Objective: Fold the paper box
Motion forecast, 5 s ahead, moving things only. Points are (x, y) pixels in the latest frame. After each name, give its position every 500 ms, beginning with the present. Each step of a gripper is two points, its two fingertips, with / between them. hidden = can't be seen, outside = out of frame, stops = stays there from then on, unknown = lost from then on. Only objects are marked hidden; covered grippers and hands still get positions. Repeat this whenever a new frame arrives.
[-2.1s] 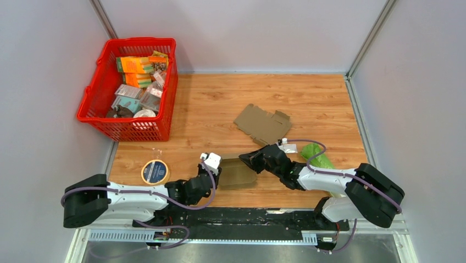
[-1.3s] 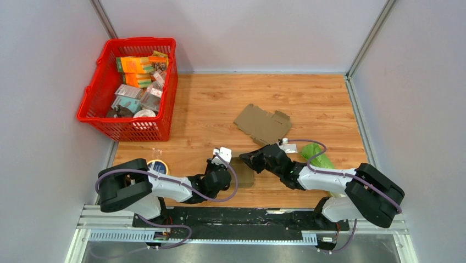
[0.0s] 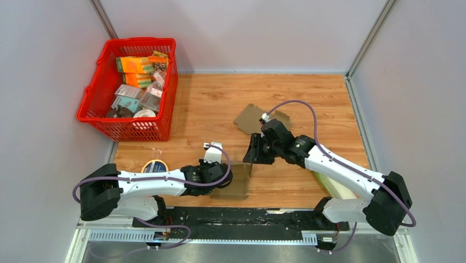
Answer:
robot's right gripper: (244, 160)/(253, 161) (243, 161)/(248, 163) (241, 161)/(246, 164) (240, 161)/(240, 161) (243, 160)/(257, 164) (249, 175)/(249, 175) (240, 172)/(240, 172) (244, 169)/(244, 169) (242, 172)/(242, 172) (236, 172)/(236, 172) (237, 174)/(239, 173)

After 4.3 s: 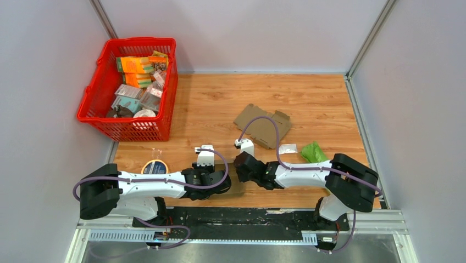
robot's right gripper: (238, 171)/(238, 171) (234, 172)/(234, 172) (241, 175)/(252, 170) (244, 172)/(248, 169) (242, 170)/(242, 170) (236, 174)/(236, 174) (239, 168)/(248, 165) (241, 167)/(242, 167) (237, 170)/(239, 170) (234, 168)/(234, 168) (229, 169)/(235, 170)

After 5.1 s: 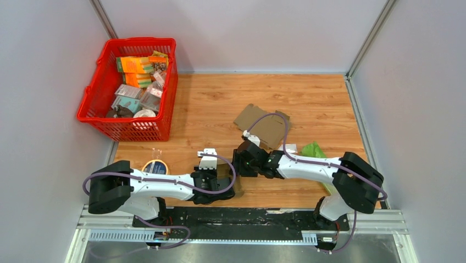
robot's right gripper: (230, 172)/(241, 173) (240, 183)/(249, 180) (241, 176)/(244, 175) (240, 173)/(249, 171) (241, 172)/(242, 171) (234, 178)/(243, 174) (253, 166)/(259, 164) (248, 175)/(252, 172) (234, 171)/(238, 168) (233, 166)/(238, 162) (235, 159)/(235, 159)

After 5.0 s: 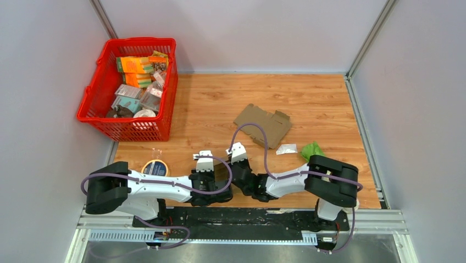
brown cardboard box: (225, 178) (224, 178) (224, 177) (225, 178) (231, 173) (235, 169) (234, 168) (235, 166) (233, 161) (210, 161) (206, 172)
robot's left gripper: (206, 172)/(206, 172) (205, 174)/(205, 174) (205, 173)/(205, 173) (204, 172)/(204, 172) (205, 178)/(215, 179) (228, 177)/(239, 190) (242, 175)/(249, 189) (244, 180)/(244, 181) (237, 176)/(237, 176) (212, 159)/(212, 159) (207, 155)/(207, 155)
robot's right gripper: (234, 159)/(235, 159) (233, 165)/(248, 161) (242, 186)/(259, 180) (236, 187)/(246, 188) (244, 182)/(245, 182) (250, 178)/(250, 178) (249, 181)/(249, 181) (247, 177)/(248, 177) (250, 161)/(266, 164) (277, 152)/(299, 153) (266, 158)/(286, 158)

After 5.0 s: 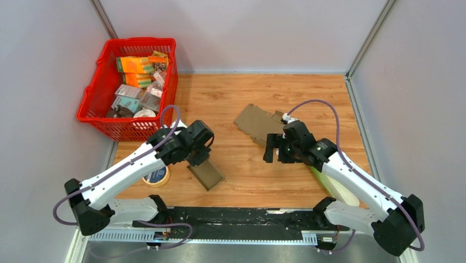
brown cardboard box: (206, 173) (206, 192) (207, 194) (210, 194) (213, 194) (216, 186) (220, 177) (223, 171) (223, 178) (222, 178) (223, 168)
robot's left gripper: (207, 156)/(207, 156) (205, 174)/(205, 174) (204, 174)/(204, 174) (208, 176)/(208, 176) (206, 175)/(206, 175) (203, 173)/(203, 173) (189, 168)/(202, 157) (208, 160)/(216, 164) (203, 153)/(215, 160) (208, 158)/(215, 165) (209, 157)/(209, 157)
robot's right gripper: (264, 159)/(284, 158) (232, 196)/(243, 176) (220, 195)/(231, 173) (220, 192)/(229, 174) (220, 186)/(224, 178) (224, 182)/(224, 182) (237, 179)/(237, 179) (243, 163)/(243, 163) (240, 170)/(240, 170) (240, 171)/(240, 171) (239, 166)/(242, 160)

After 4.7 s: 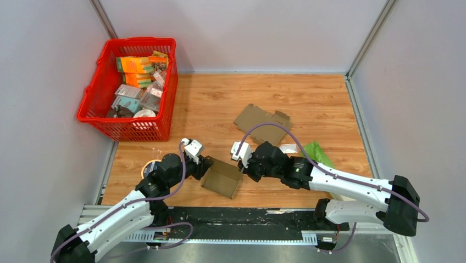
brown cardboard box: (222, 177) (223, 165) (217, 159) (218, 161) (217, 160) (216, 159) (215, 158) (214, 158) (214, 159) (218, 162) (222, 165)
small white plastic packet: (287, 149) (287, 149) (287, 149) (287, 149) (286, 150) (286, 151) (272, 156) (251, 163) (233, 169) (227, 172) (221, 176)
robot's left gripper: (210, 160)/(212, 162) (207, 155)/(207, 155) (198, 155)/(198, 155) (200, 156)/(200, 156) (199, 156)/(199, 156) (198, 156)/(198, 156) (196, 155)/(196, 155) (195, 155)/(195, 155) (196, 156)/(196, 156) (200, 159)/(200, 159) (205, 162)/(205, 162)
robot's right gripper: (240, 169)/(240, 169) (241, 161)/(259, 147) (289, 134)/(306, 148) (284, 142)/(295, 154) (285, 145)/(293, 155) (288, 154)/(289, 155) (283, 165)/(283, 165) (255, 166)/(255, 166) (232, 167)/(232, 167) (217, 169)/(227, 164) (243, 154)/(253, 148)

